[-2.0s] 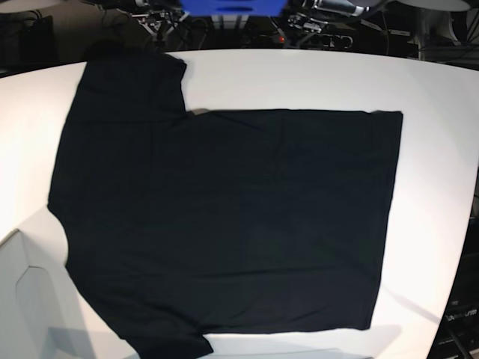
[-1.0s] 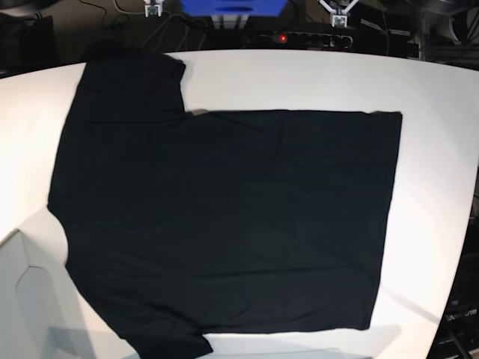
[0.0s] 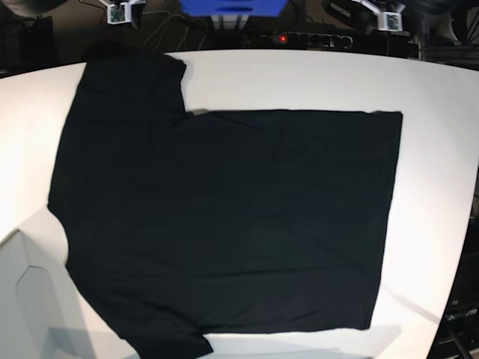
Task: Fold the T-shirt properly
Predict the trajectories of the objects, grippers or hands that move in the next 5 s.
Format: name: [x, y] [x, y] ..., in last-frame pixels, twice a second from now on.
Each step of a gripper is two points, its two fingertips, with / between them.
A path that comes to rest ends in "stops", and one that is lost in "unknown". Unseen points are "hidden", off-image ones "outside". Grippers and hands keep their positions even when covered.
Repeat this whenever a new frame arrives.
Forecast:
robot's left gripper: [367, 31]/[367, 31] [421, 75]/[403, 78] [429, 107]/[413, 115] [408, 116]/[393, 125] [409, 116]/[394, 125] [400, 119]/[390, 125] [393, 122]/[393, 123] [389, 127]/[389, 128] [393, 125]/[393, 125] [397, 124]/[397, 124] [411, 134]/[410, 135]
robot's right gripper: [139, 26]/[137, 26] [144, 49]/[125, 51] [139, 81]/[117, 83] [130, 86]/[109, 88] [130, 86]/[109, 88] [110, 83]/[87, 84] [103, 90]/[82, 91] [100, 86]/[79, 87] [101, 83]/[82, 84] [91, 88]/[90, 88] [81, 118]/[80, 118]

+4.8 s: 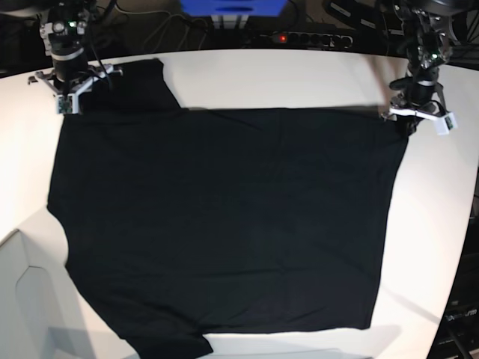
black T-shirt: [215, 209] [215, 209] [215, 209] [215, 209] [215, 209] [215, 208] [215, 209] [215, 209] [214, 212] [216, 231] [219, 248]
robot's left gripper: [406, 132]/[405, 133] [413, 151]/[413, 152] [411, 146]/[410, 146] [411, 146]/[411, 146] [411, 146]/[411, 146] [412, 147]/[411, 147] [412, 147]/[411, 147] [412, 146]/[411, 147] [411, 145]/[411, 145] [416, 172]/[415, 172] [415, 204]/[415, 205]
robot's right gripper: [85, 109]/[84, 110] [76, 147]/[74, 147] [82, 125]/[77, 125] [88, 107]/[66, 110] [98, 103]/[90, 105] [70, 118]/[68, 118] [81, 102]/[65, 104] [89, 101]/[72, 104] [66, 103]/[65, 103] [51, 167]/[50, 167] [77, 232]/[76, 232]

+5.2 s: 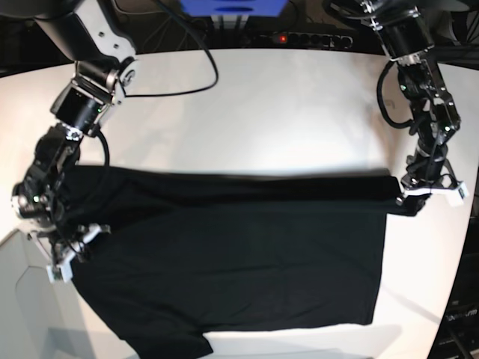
black T-shirt: [219, 253] [222, 259] [222, 260] [222, 260] [222, 260] [222, 260] [222, 260] [222, 260] [222, 260] [219, 253] [215, 265]
robot's left gripper: [415, 211]/[415, 211] [408, 220]/[407, 221] [415, 231]/[414, 231] [411, 231]/[410, 231] [410, 240]/[409, 241] [410, 237]/[396, 252] [406, 187]/[393, 203] [383, 193]/[374, 202] [376, 194]/[376, 195] [389, 195]/[389, 196] [400, 238]/[399, 239]
robot's right gripper: [86, 255]/[85, 255] [121, 291]/[120, 291] [119, 301]/[119, 301] [113, 302]/[112, 303] [114, 302]/[113, 302] [122, 302]/[106, 303] [112, 274]/[92, 276] [75, 232]/[56, 232] [70, 209]/[53, 207] [52, 192]/[50, 191] [32, 261]/[29, 262]

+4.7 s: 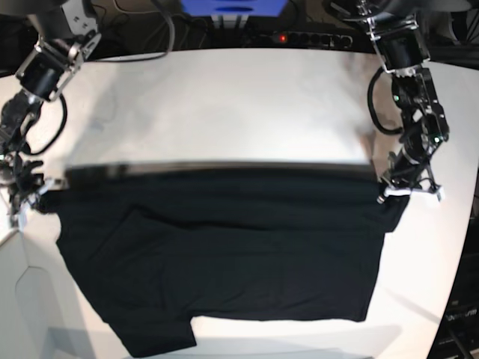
black T-shirt: [218, 251] [213, 275] [213, 259] [215, 218] [218, 176] [220, 158] stops
robot's left gripper: [391, 203]/[390, 204] [406, 256]/[406, 257] [404, 213]/[404, 214] [395, 132]/[394, 133] [394, 91]/[393, 91] [401, 80]/[397, 83] [443, 101]/[423, 119] [451, 182]/[434, 203] [416, 224]/[392, 240] [397, 231]/[371, 244] [397, 226]/[375, 238]
robot's right gripper: [42, 207]/[40, 207] [31, 304]/[28, 304] [32, 226]/[29, 226] [39, 130]/[36, 131] [44, 92]/[41, 93] [45, 92]/[40, 93] [34, 124]/[16, 126] [80, 238]/[62, 240] [97, 252]/[80, 251] [99, 243]/[81, 241] [98, 238]/[90, 237]

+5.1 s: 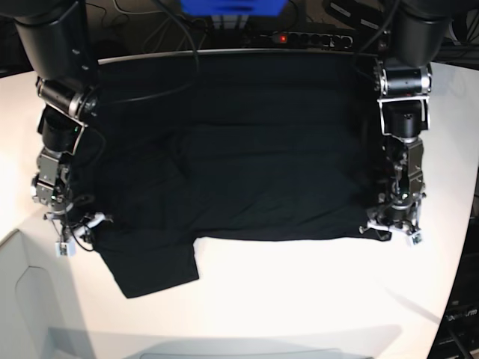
black T-shirt: [220, 156] [219, 156] [220, 157] [220, 148] [222, 132] [220, 124] [219, 119] [219, 118] [219, 118] [219, 119] [222, 116]
robot's left gripper: [393, 228]/[380, 235] [383, 228]/[383, 228] [401, 228]/[400, 229] [413, 216]/[413, 217] [426, 186]/[426, 187] [416, 149]/[416, 149] [408, 131]/[407, 132] stops
robot's right gripper: [98, 238]/[95, 237] [94, 239]/[93, 239] [88, 252]/[86, 252] [76, 247]/[74, 247] [71, 211]/[69, 212] [67, 171]/[65, 172] [72, 160]/[69, 160] [69, 174]/[46, 178] [119, 211]/[99, 215] [108, 203]/[107, 203] [81, 191]/[79, 191]

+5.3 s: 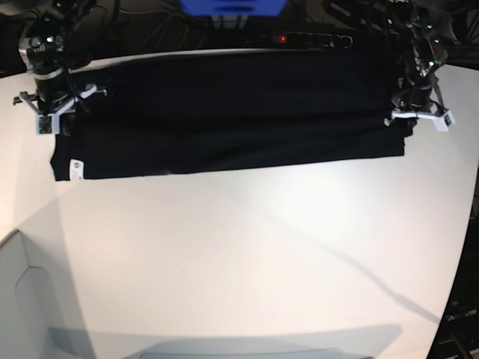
black T-shirt: [225, 114] [225, 112] [226, 110] [226, 109] [226, 108] [226, 108] [226, 110] [220, 119] [207, 124] [187, 129] [169, 134]
robot's left gripper: [409, 130]/[408, 130] [412, 125]/[411, 126] [412, 123]/[411, 123] [411, 119]/[410, 120] [413, 107]/[403, 115] [413, 101]/[402, 110] [402, 108]/[396, 112] [393, 135]/[391, 136] [358, 148]/[355, 149] [261, 162]/[258, 162] [194, 156]/[191, 155]
robot's right gripper: [73, 136]/[71, 136] [55, 106]/[54, 106] [57, 109]/[56, 109] [66, 93]/[51, 92] [96, 117]/[78, 117] [100, 117]/[84, 117] [101, 119]/[85, 119] [99, 126]/[83, 126] [99, 137]/[82, 137] [102, 156]/[86, 157] [92, 154]/[76, 155]

